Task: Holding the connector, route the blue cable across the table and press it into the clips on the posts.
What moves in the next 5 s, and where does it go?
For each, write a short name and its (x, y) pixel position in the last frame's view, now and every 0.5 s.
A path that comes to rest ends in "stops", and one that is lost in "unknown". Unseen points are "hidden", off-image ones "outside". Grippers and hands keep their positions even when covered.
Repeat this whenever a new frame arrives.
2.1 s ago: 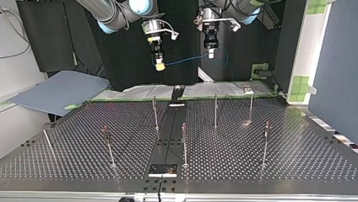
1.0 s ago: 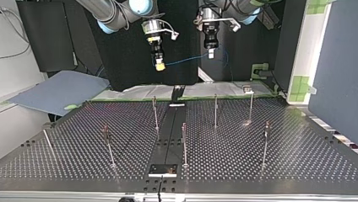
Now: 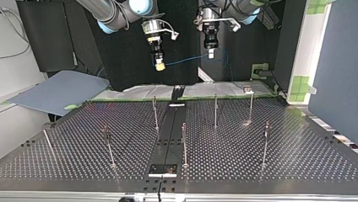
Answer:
yellow connector: (161, 67) (161, 67) (161, 67) (161, 67) (162, 64) (162, 64) (162, 64) (165, 72) (168, 82) (172, 87) (180, 93)
blue cable: (205, 55) (205, 55) (205, 55) (205, 55) (207, 54) (207, 54) (207, 54) (209, 60) (213, 67) (221, 80) (227, 85)
robot's left gripper: (211, 57) (211, 57) (211, 57) (212, 58) (213, 58) (213, 58) (213, 58) (210, 62) (222, 70) (243, 84) (255, 87)
robot's right gripper: (161, 67) (161, 67) (161, 67) (161, 67) (163, 63) (163, 63) (163, 63) (167, 71) (169, 82) (172, 87) (179, 93)

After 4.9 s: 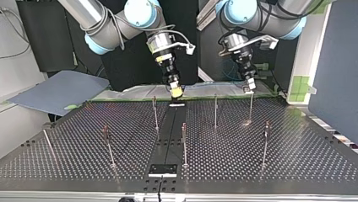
yellow connector: (177, 92) (191, 97) (197, 105) (202, 115) (206, 119) (210, 122) (211, 127) (209, 130) (207, 132) (204, 130) (202, 127)
blue cable: (225, 85) (235, 86) (243, 95) (251, 106) (257, 114) (260, 119) (262, 123) (260, 126) (259, 128) (257, 130) (256, 132)
robot's left gripper: (253, 88) (264, 91) (273, 101) (281, 112) (293, 121) (291, 129) (296, 133) (293, 142) (293, 144) (291, 137) (285, 130)
robot's right gripper: (177, 92) (191, 95) (197, 105) (202, 114) (206, 117) (209, 120) (211, 124) (209, 128) (206, 130) (206, 124) (202, 124)

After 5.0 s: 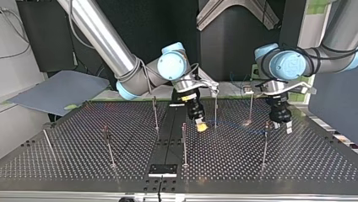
yellow connector: (202, 127) (194, 129) (188, 131) (187, 131) (187, 131) (185, 132) (184, 132) (184, 132) (183, 132) (183, 132) (185, 127)
blue cable: (256, 132) (250, 131) (246, 131) (245, 131) (245, 131) (244, 132) (244, 132) (244, 133) (244, 135) (243, 134) (242, 122)
robot's left gripper: (285, 130) (279, 118) (267, 104) (253, 112) (237, 121) (242, 125) (247, 133) (244, 142) (242, 147) (243, 142) (241, 129)
robot's right gripper: (202, 124) (193, 126) (188, 128) (187, 128) (187, 128) (185, 129) (185, 129) (185, 129) (184, 130) (184, 129) (185, 125)

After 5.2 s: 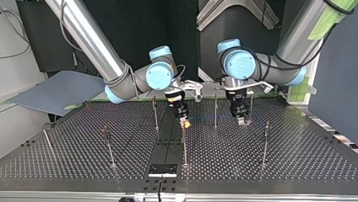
yellow connector: (186, 124) (187, 115) (189, 107) (188, 101) (185, 99) stops
blue cable: (242, 117) (243, 108) (244, 98) (244, 92) (243, 94) (242, 98) stops
robot's left gripper: (242, 124) (242, 115) (239, 102) (232, 91) (230, 95) (230, 100) stops
robot's right gripper: (186, 121) (187, 113) (190, 104) (188, 97) (186, 97) stops

